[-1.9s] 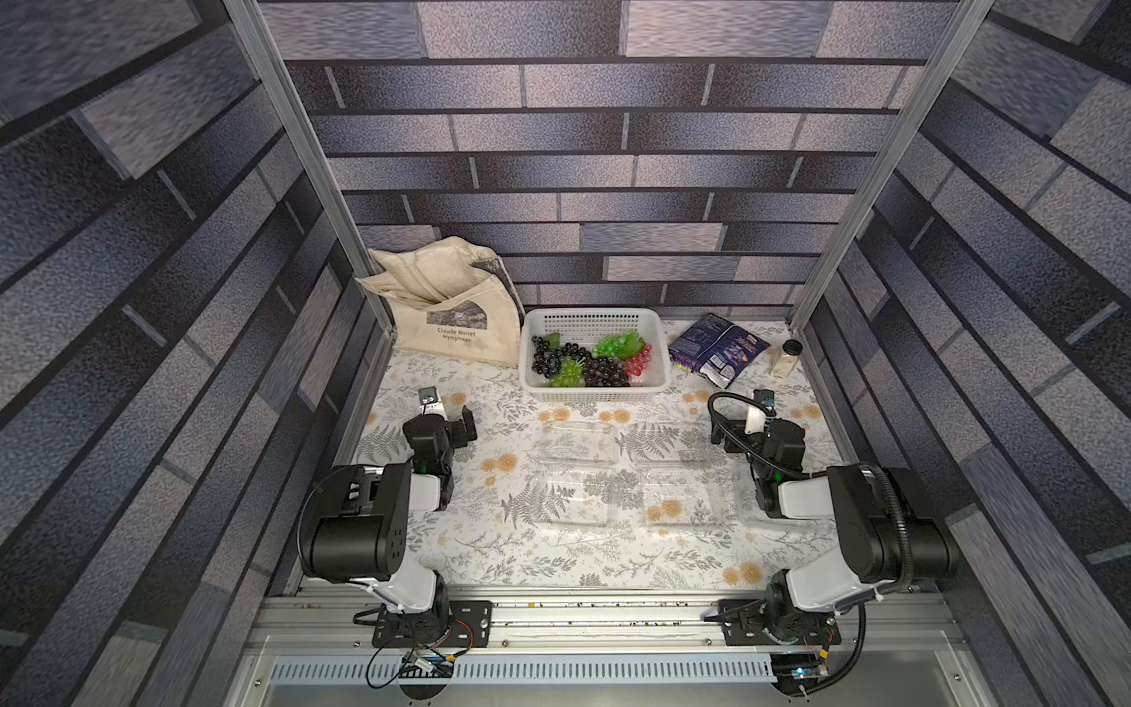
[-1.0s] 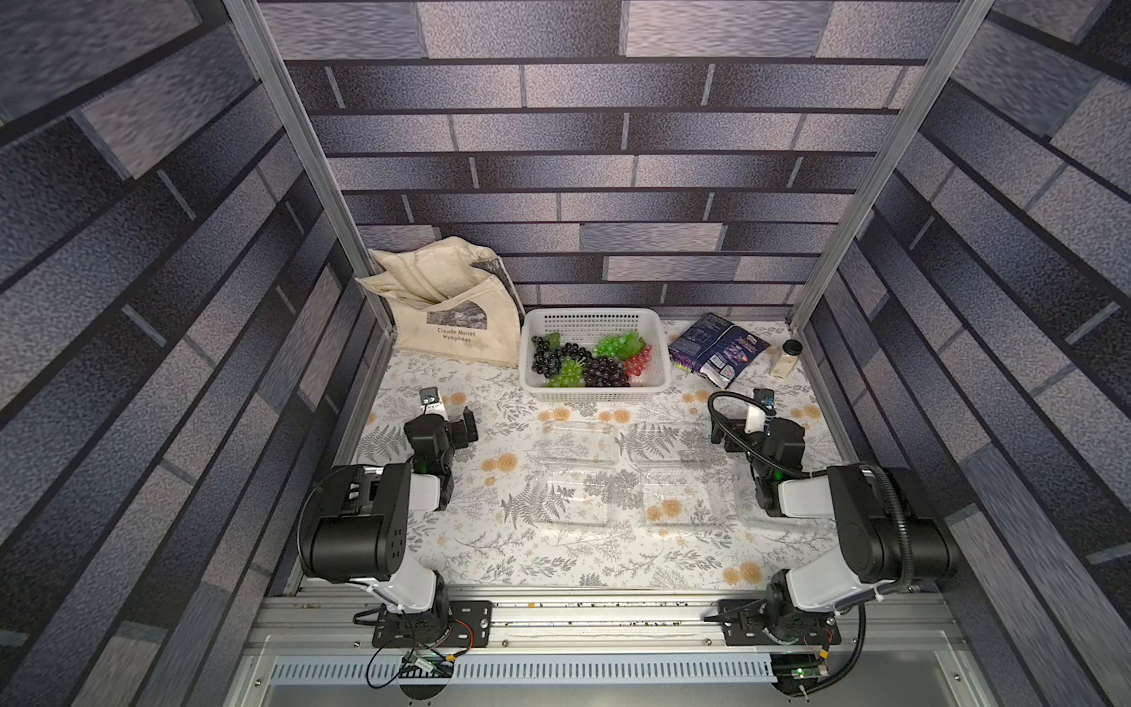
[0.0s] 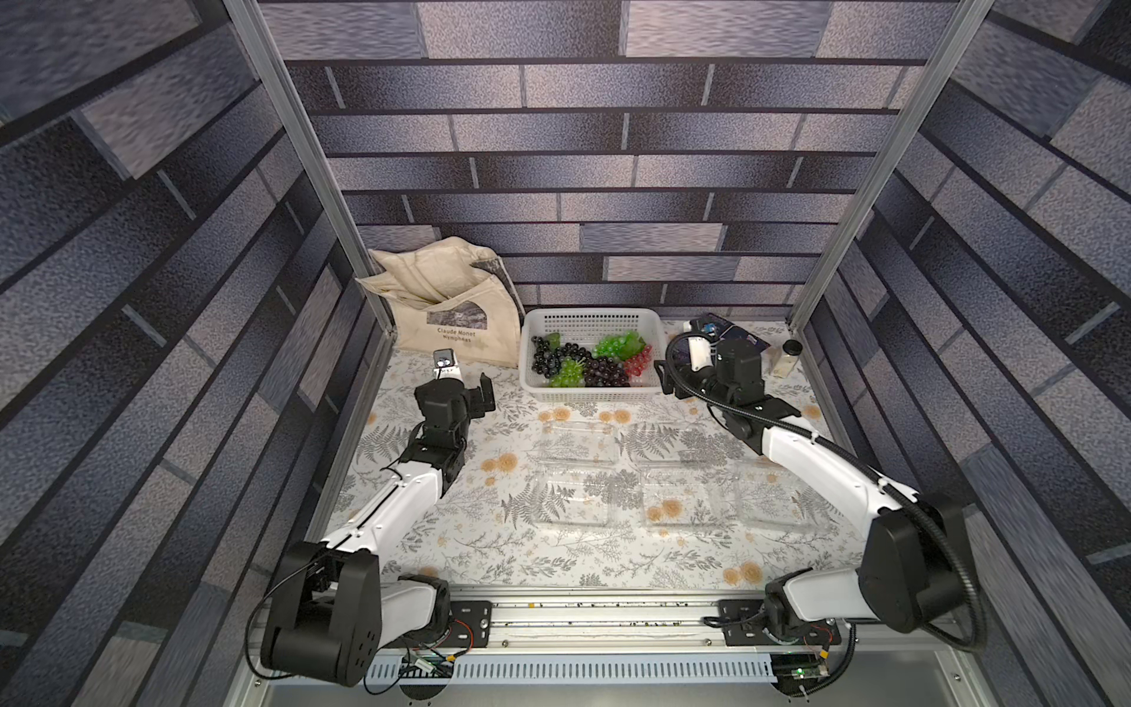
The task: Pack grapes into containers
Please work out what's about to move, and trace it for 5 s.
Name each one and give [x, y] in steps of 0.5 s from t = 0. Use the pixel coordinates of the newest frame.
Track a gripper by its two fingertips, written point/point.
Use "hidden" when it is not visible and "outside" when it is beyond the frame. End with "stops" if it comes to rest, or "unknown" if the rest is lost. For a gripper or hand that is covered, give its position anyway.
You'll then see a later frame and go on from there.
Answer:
dark purple grape bunch: [606, 371] [606, 371] [606, 371] [606, 371] [607, 368] [613, 354] [608, 375] [597, 419] [587, 459] [584, 483] [586, 499]
robot's left gripper: [437, 382]/[483, 376] [439, 390]/[485, 377] [449, 397]/[492, 382] [454, 399]/[497, 384] [456, 397]/[498, 382] [458, 391]/[500, 377] [458, 391]/[500, 376] [457, 394]/[501, 378] [451, 411]/[495, 395] [447, 416]/[492, 400] [445, 419]/[490, 403]
robot's right gripper: [656, 362]/[688, 355] [621, 361]/[647, 355] [611, 363]/[630, 360] [617, 370]/[619, 369] [618, 363]/[618, 362] [620, 323]/[620, 323] [609, 334]/[610, 334] [589, 395]/[590, 394] [580, 439]/[581, 439] [574, 458]/[575, 458] [576, 474]/[576, 474]

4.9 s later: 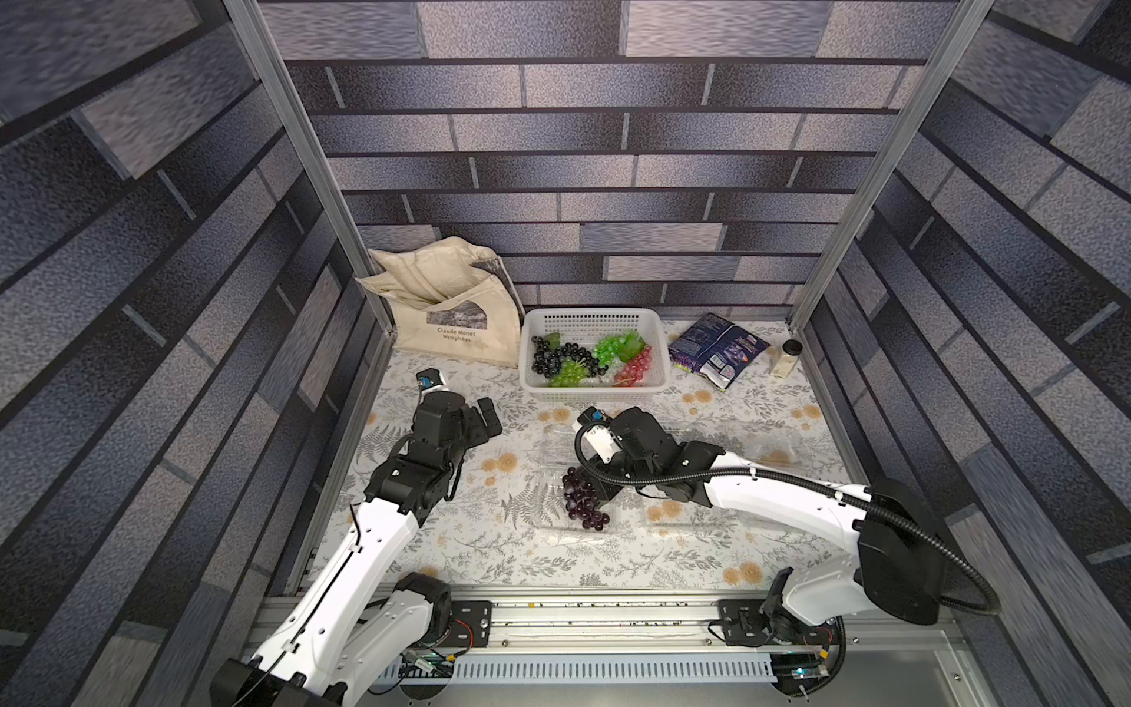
robot's left gripper: [446, 420]/[491, 403] [443, 420]/[488, 403] [445, 421]/[491, 405] [445, 421]/[490, 404] [450, 422]/[495, 406] [451, 422]/[496, 407] [452, 423]/[497, 408] [453, 424]/[498, 409] [467, 427]/[512, 415] [482, 408]/[526, 396] [484, 400]/[526, 387]
robot's right gripper: [576, 474]/[577, 474] [568, 485]/[575, 479] [565, 487]/[578, 476] [573, 493]/[585, 484] [562, 501]/[573, 494] [548, 500]/[558, 493] [537, 502]/[546, 495] [531, 506]/[542, 499] [557, 432]/[575, 422] [577, 349]/[595, 345] [628, 350]/[645, 348]

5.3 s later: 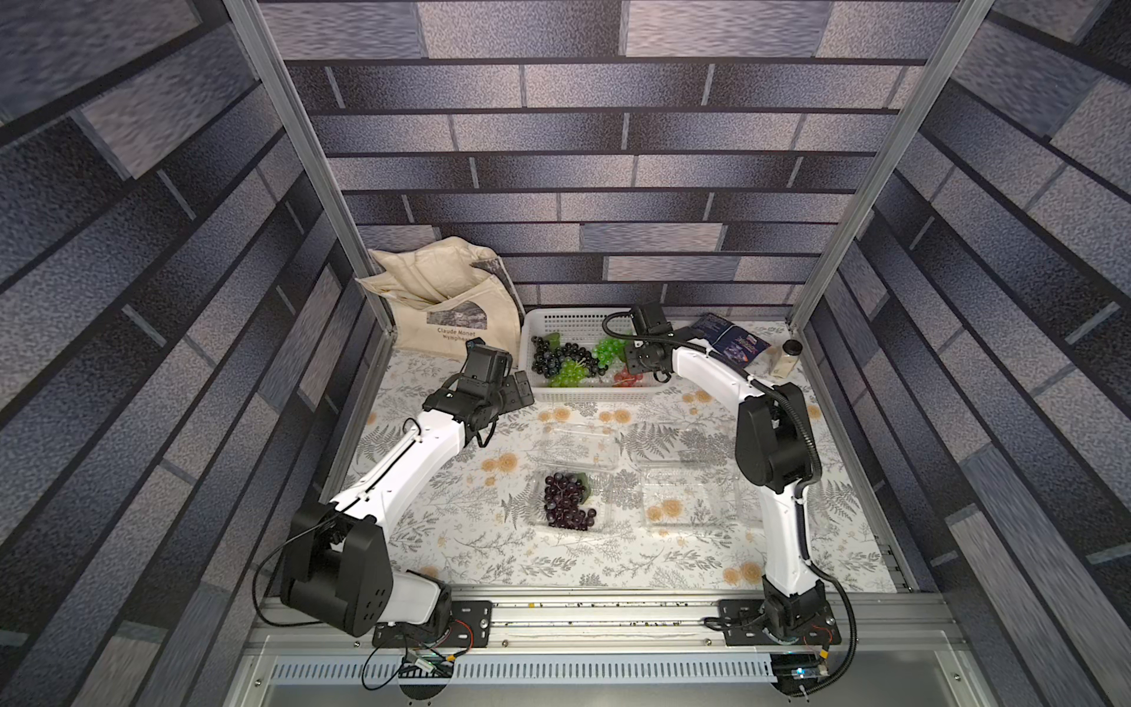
red grape bunch: [631, 371] [631, 371] [631, 371] [631, 371] [634, 367] [637, 358] [632, 353] [605, 399] [608, 445] [609, 475] [600, 493]
robot's left gripper: [483, 400]/[525, 387] [485, 404]/[526, 391] [488, 401]/[529, 389] [488, 402]/[529, 389] [484, 401]/[525, 388] [486, 399]/[527, 386] [489, 396]/[531, 384] [488, 407]/[531, 395] [492, 406]/[535, 396] [499, 413]/[542, 403] [497, 414]/[540, 405]
robot's right gripper: [634, 360]/[651, 356] [638, 355]/[652, 352] [638, 350]/[652, 346] [643, 349]/[651, 347] [646, 352]/[646, 352] [648, 306]/[649, 306] [637, 327]/[638, 327] [613, 369]/[614, 368] [616, 416]/[617, 415] [610, 457]/[610, 457] [602, 481]/[602, 481]

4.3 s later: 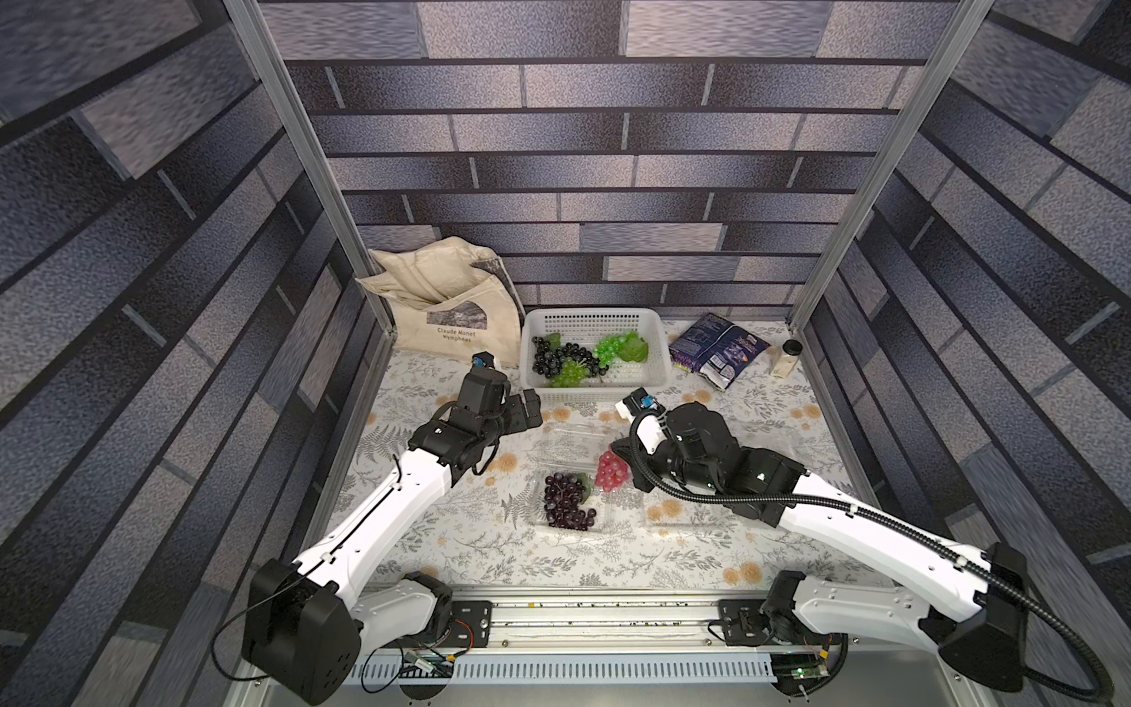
red grape bunch: [613, 468] [604, 486] [594, 504] [586, 514] [581, 517] [580, 516] stops
robot's left gripper: [496, 410]/[539, 401] [498, 414]/[541, 405] [495, 414]/[538, 405] [493, 416]/[537, 406] [494, 420]/[538, 411] [496, 436]/[539, 429] [503, 476]/[545, 468] [509, 482]/[550, 470] [511, 481]/[551, 469] [506, 479]/[546, 466] [503, 478]/[542, 463]
robot's right gripper: [612, 448]/[613, 447] [605, 474]/[605, 473] [594, 485]/[595, 484] [582, 486]/[582, 485] [581, 490]/[589, 484] [590, 480]/[604, 470] [592, 487]/[618, 477] [590, 482]/[615, 479] [591, 482]/[616, 481] [597, 491]/[622, 491] [580, 475]/[605, 475]

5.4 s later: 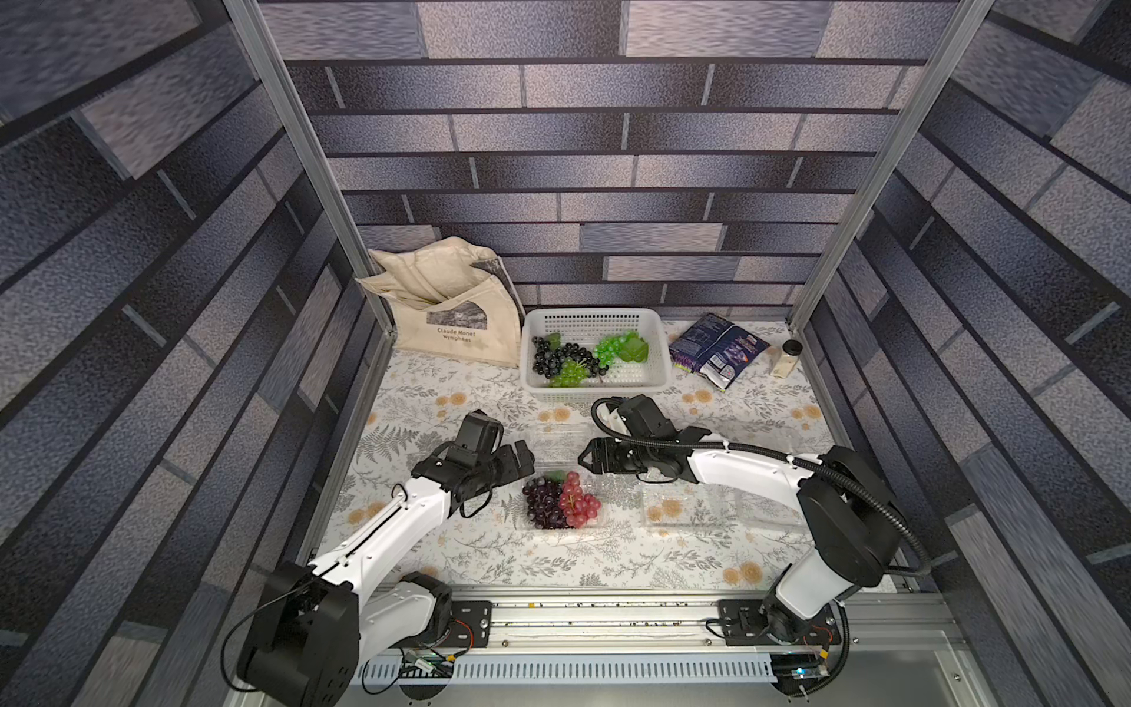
robot's left gripper: [495, 475]/[534, 459] [508, 468]/[545, 454] [521, 452]/[556, 438] [522, 445]/[557, 430] [522, 439]/[557, 424] [526, 420]/[561, 406] [527, 408]/[563, 394] [522, 411]/[559, 400] [530, 449]/[568, 446] [542, 482]/[582, 485] [539, 487]/[580, 488]
robot's right gripper: [581, 458]/[605, 459] [581, 453]/[604, 455] [574, 444]/[596, 446] [573, 439]/[593, 441] [574, 435]/[593, 437] [570, 425]/[590, 426] [570, 418]/[590, 418] [576, 423]/[592, 422] [580, 464]/[596, 460] [587, 502]/[607, 496] [593, 539]/[611, 535]

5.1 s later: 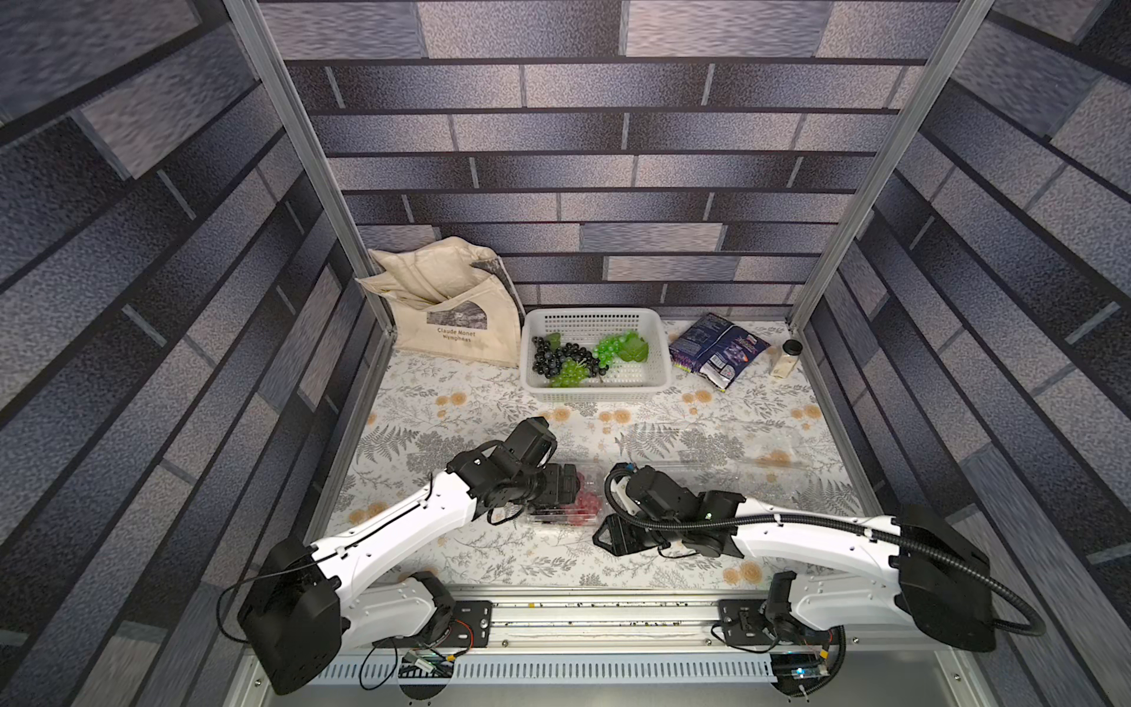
dark purple grape bunch: [550, 498] [546, 491] [532, 481] [525, 477] stops
red grape bunch: [580, 498] [576, 495] [560, 481] [555, 473] stops
clear plastic clamshell container: [564, 497] [560, 493] [544, 483] [539, 478] stops
robot's left gripper: [537, 487]/[579, 487] [528, 480]/[569, 476] [515, 469]/[555, 460] [514, 459]/[554, 451] [521, 460]/[562, 458] [521, 464]/[563, 465] stops
robot's right gripper: [594, 541]/[611, 536] [582, 532]/[600, 528] [572, 505]/[590, 502] [563, 480]/[581, 477] [589, 492]/[606, 492] [591, 462]/[602, 470] [586, 457]/[595, 466] [582, 462]/[590, 470] [579, 462]/[586, 469] stops

